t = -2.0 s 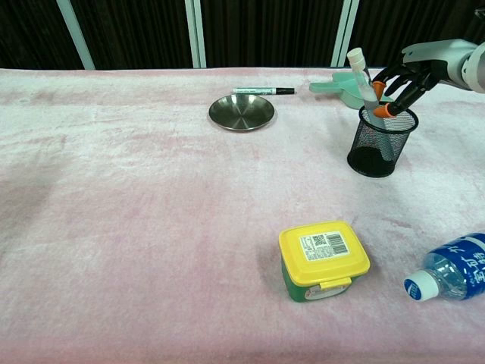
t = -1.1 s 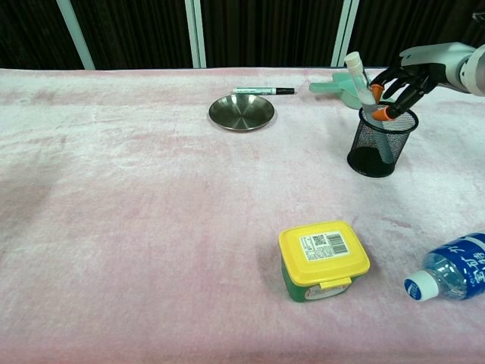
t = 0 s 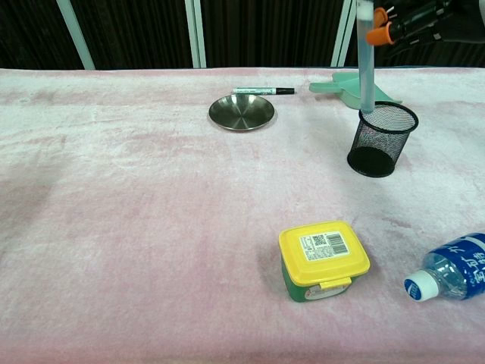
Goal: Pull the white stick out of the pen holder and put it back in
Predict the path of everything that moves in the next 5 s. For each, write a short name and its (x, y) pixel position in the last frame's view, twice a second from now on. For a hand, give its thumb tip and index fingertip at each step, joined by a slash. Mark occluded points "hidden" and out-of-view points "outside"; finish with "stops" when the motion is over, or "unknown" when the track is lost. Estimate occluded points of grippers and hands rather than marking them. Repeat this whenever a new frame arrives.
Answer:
white capped translucent stick: (366, 44) (354, 6) (386, 24) (380, 21) (345, 9) (337, 5) (374, 19) (377, 12) hidden (365, 9) hidden
robot hand with orange fingertips: (367, 38)/(373, 25) outside outside (405, 5)/(408, 0) outside outside outside (377, 10)/(380, 0) outside outside outside

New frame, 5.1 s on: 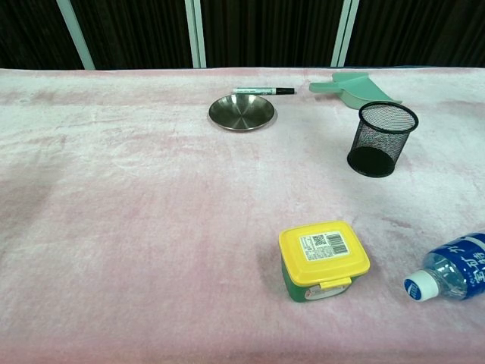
white capped translucent stick: hidden (334, 6) hidden (334, 7) (353, 19) (373, 38) (391, 64) (389, 87) (384, 102) (379, 110) (374, 115)
robot hand with orange fingertips: outside outside outside outside (355, 21)/(358, 3) (376, 40)/(380, 20) (394, 73)/(395, 55) (392, 96)/(395, 81) (387, 110)/(390, 95) (383, 118)/(384, 102) (379, 122)/(379, 107)

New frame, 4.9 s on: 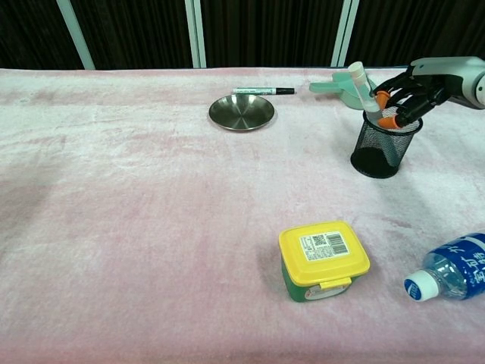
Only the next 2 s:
robot hand with orange fingertips: (379, 123)/(380, 108) (379, 121)/(379, 107) (384, 113)/(377, 103) (425, 63)/(414, 20) outside

